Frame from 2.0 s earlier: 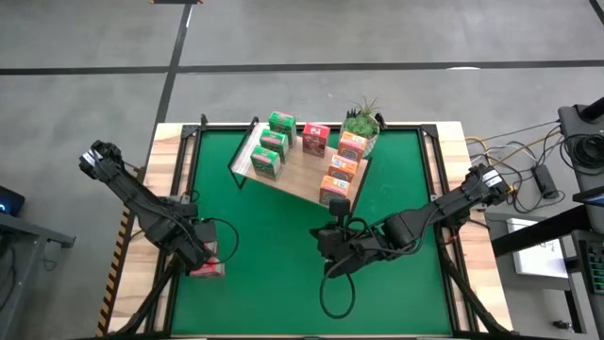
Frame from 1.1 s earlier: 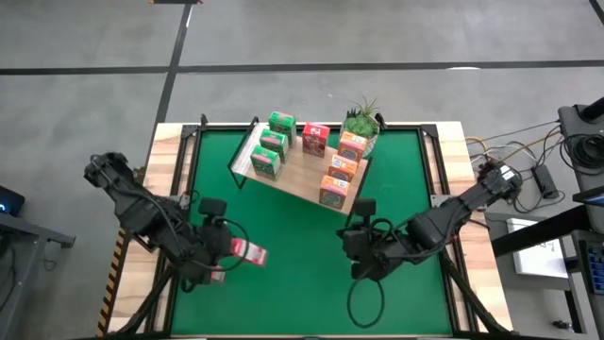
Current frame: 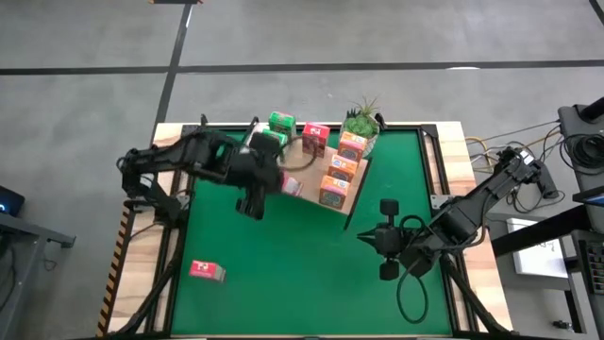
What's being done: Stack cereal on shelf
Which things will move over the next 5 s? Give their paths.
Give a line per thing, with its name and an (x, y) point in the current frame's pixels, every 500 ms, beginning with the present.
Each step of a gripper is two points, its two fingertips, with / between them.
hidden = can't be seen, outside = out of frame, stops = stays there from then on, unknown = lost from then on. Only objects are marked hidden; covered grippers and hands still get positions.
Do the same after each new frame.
red cereal box: (286, 183) (293, 175) (301, 175) (301, 171) (301, 170) (302, 170) stops
robot's left gripper: (278, 175)/(274, 187) (288, 164)/(284, 175) (297, 168)/(293, 179) (300, 165)/(296, 176) (302, 165)/(298, 177) (305, 163)/(300, 179) (306, 160)/(301, 177) (298, 172)/(294, 190) (278, 214)/(272, 233) (261, 202)/(258, 221) (245, 194)/(244, 214)
robot's right gripper: (358, 237)/(358, 237) (357, 237)/(357, 237) (357, 237)/(357, 237) (357, 237)/(357, 237) (357, 237)/(357, 237) (357, 237)/(357, 237) (357, 237)/(357, 237) (352, 241)/(352, 240) (339, 243)/(339, 243) (325, 214)/(325, 214) (307, 174)/(308, 174)

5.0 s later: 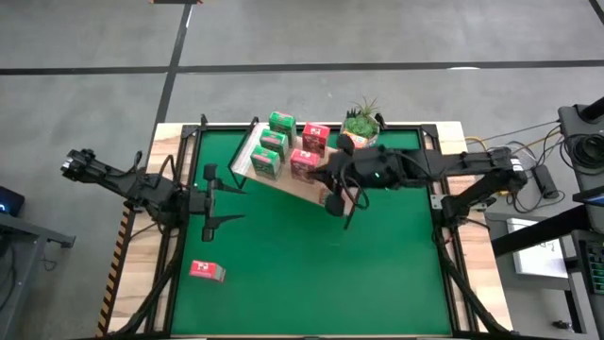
robot's right gripper: (307, 174)/(308, 174) (299, 157)/(299, 156) (301, 164)/(305, 149) (304, 165)/(309, 148) (305, 168)/(308, 155) (306, 162)/(310, 150) (307, 158)/(311, 146) (308, 157)/(311, 145) (305, 156)/(309, 144) (306, 158)/(309, 147) (305, 162)/(309, 148)

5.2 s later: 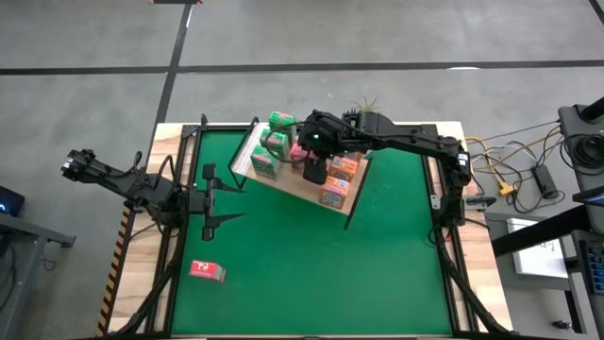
robot's left gripper: (245, 193)/(244, 213) (245, 193)/(244, 213) (245, 193)/(244, 213) (245, 193)/(244, 213) (245, 193)/(244, 213) (245, 193)/(244, 213) (249, 197)/(248, 216) (251, 215)/(249, 233) (218, 254)/(214, 272) (206, 263)/(204, 281) (206, 262)/(203, 279)
robot's right gripper: (304, 161)/(309, 145) (298, 150)/(300, 142) (296, 149)/(296, 149) (298, 150)/(299, 150) (299, 150)/(299, 150) (297, 150)/(297, 150) (309, 160)/(309, 160) (322, 202)/(322, 201) (330, 220)/(330, 220) stops

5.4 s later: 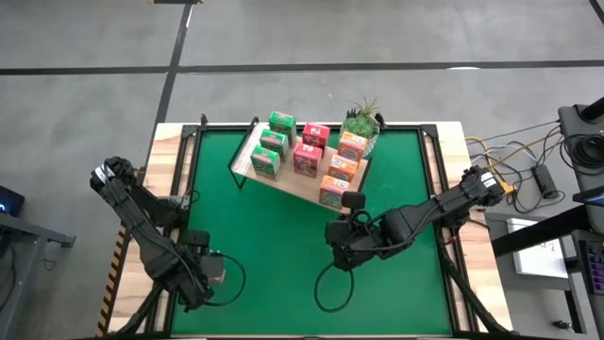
red cereal box: (207, 270) (207, 270) (207, 270) (208, 273) (233, 272) (262, 238) (287, 200) (297, 184) (300, 183) stops
robot's left gripper: (205, 263)/(202, 280) (206, 262)/(203, 279) (205, 265)/(202, 280) (205, 267)/(203, 279) (221, 267)/(217, 280) (252, 233)/(248, 246) (276, 189)/(273, 201) (285, 173)/(283, 185) (288, 174)/(286, 186) stops
robot's right gripper: (330, 223)/(330, 223) (330, 224)/(330, 223) (330, 223)/(330, 223) (331, 223)/(331, 223) (340, 224)/(340, 224) (348, 227)/(348, 227) stops

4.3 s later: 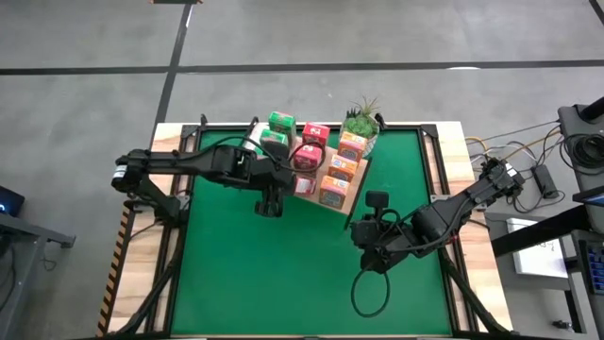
robot's left gripper: (291, 176)/(288, 187) (291, 174)/(288, 187) (292, 170)/(290, 185) (294, 168)/(292, 184) (285, 169)/(285, 185) (271, 188)/(272, 201) (264, 199)/(266, 211) (252, 191)/(255, 202) stops
robot's right gripper: (351, 225)/(351, 225) (351, 225)/(351, 225) (351, 225)/(351, 225) (351, 225)/(351, 225) (347, 226)/(347, 226) (333, 229)/(333, 229) (320, 202)/(320, 202) (302, 179)/(302, 179) (290, 167)/(290, 166) stops

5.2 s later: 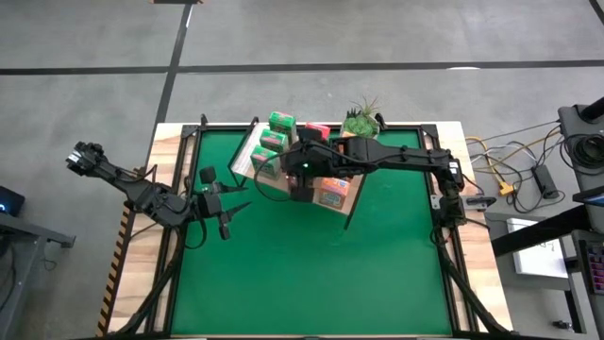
robot's right gripper: (289, 165)/(289, 164) (284, 181)/(284, 181) (285, 180)/(285, 179) (287, 173)/(287, 173) (308, 169)/(308, 168) (307, 176)/(307, 176) (307, 174)/(307, 174) (311, 175)/(311, 175) (308, 175)/(308, 174) (299, 184)/(299, 184) (299, 187)/(299, 187)

